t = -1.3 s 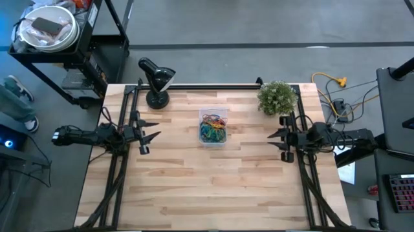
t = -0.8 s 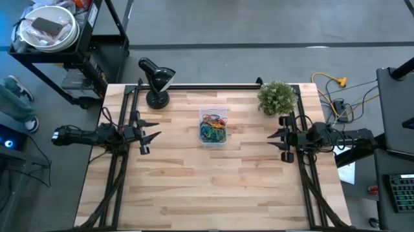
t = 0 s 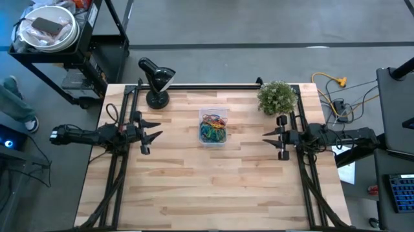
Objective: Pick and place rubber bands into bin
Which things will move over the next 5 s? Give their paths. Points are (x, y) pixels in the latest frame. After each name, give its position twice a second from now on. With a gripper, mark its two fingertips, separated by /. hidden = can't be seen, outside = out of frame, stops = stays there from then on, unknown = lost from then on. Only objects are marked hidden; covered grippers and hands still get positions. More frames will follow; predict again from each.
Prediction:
robot's left gripper: (162, 126)/(164, 132) (164, 132)/(165, 138) (164, 139)/(163, 146) stops

